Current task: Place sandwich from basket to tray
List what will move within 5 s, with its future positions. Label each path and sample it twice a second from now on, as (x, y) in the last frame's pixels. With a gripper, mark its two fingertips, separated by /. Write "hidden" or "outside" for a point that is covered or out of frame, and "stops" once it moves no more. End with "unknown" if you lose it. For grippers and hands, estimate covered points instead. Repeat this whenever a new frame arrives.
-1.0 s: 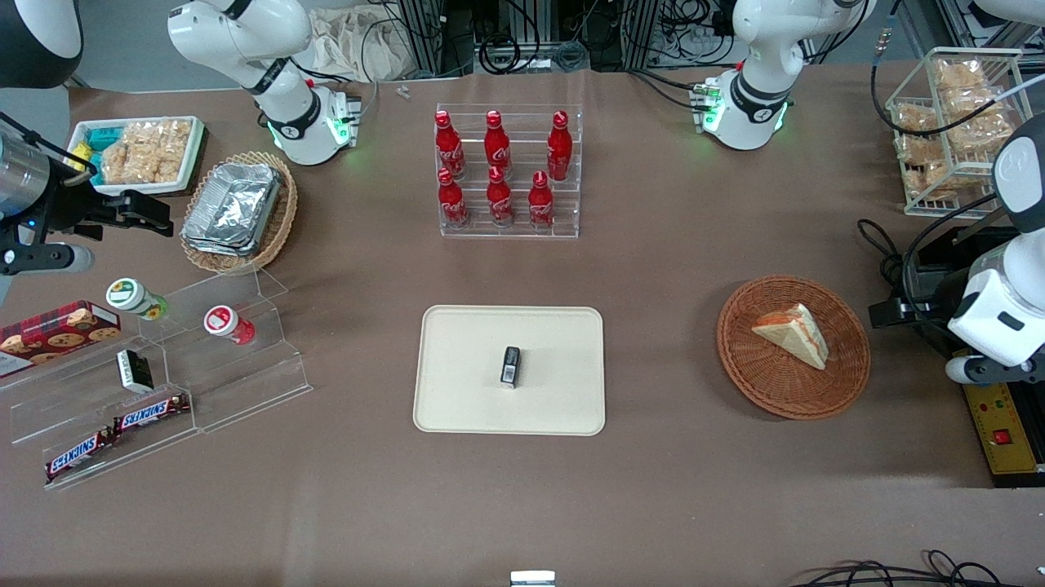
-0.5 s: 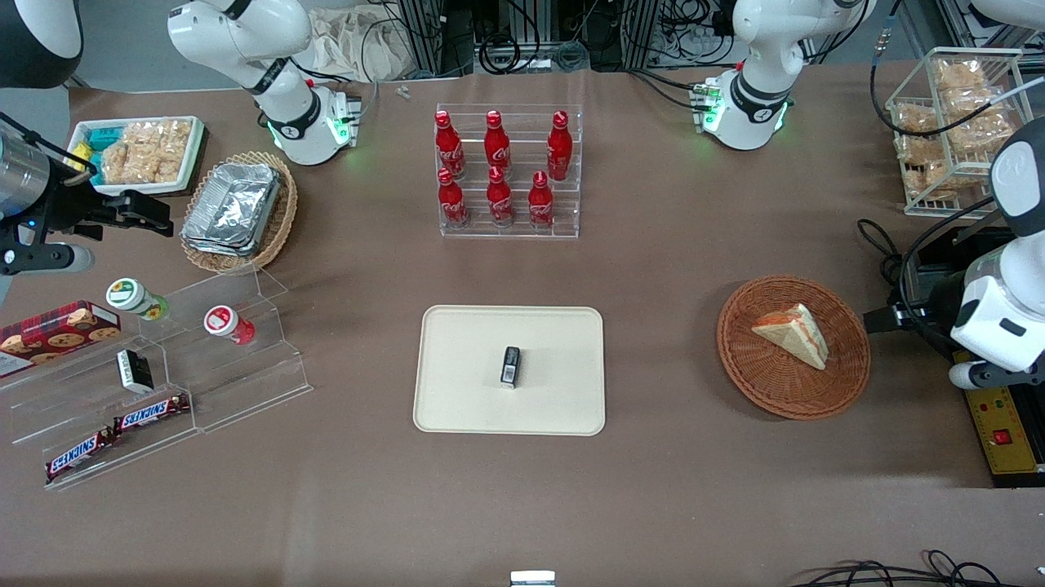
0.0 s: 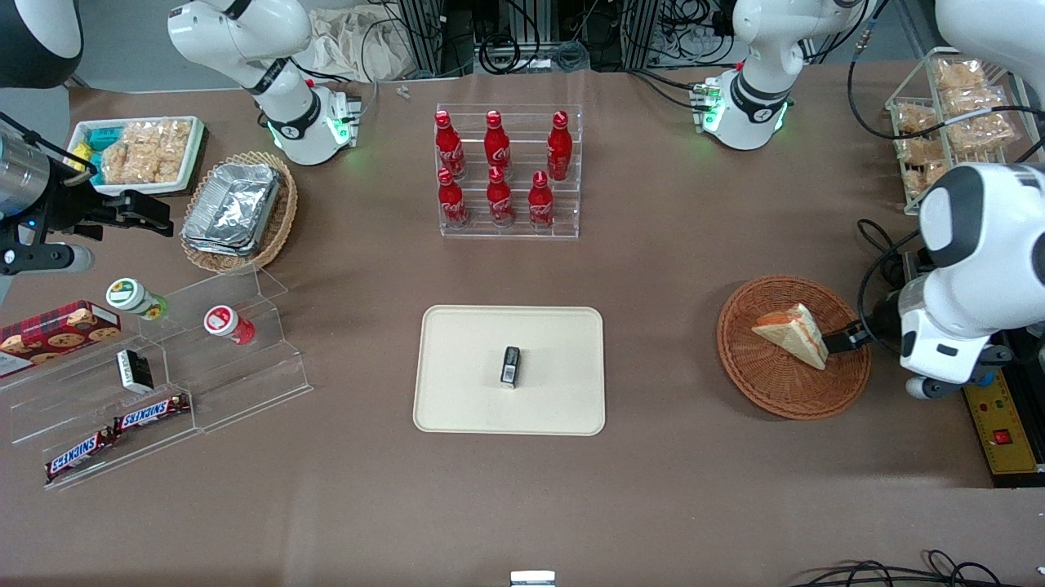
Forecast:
triangular sandwich: (794, 334) (794, 334) (794, 334) (794, 334) (794, 334) (770, 337) (732, 341) (694, 345) (655, 354) (615, 363) (575, 372)
gripper: (830, 350)/(875, 327) (796, 346)/(831, 319) (788, 339)/(820, 312) (790, 338)/(820, 310) (787, 342)/(808, 317) (792, 340)/(801, 329) (812, 329)/(822, 323) (696, 320)/(707, 318) (609, 350)/(619, 350) (572, 356)/(581, 356) (567, 362)/(580, 364)

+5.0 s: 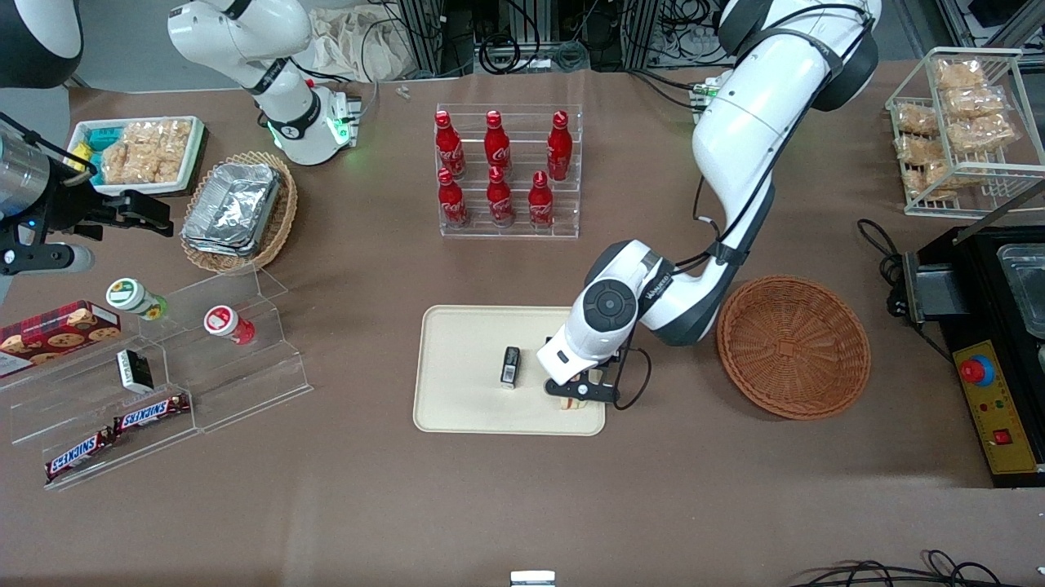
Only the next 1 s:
gripper: (566, 363)/(582, 365) (596, 370)/(648, 372) (739, 324)/(795, 319)

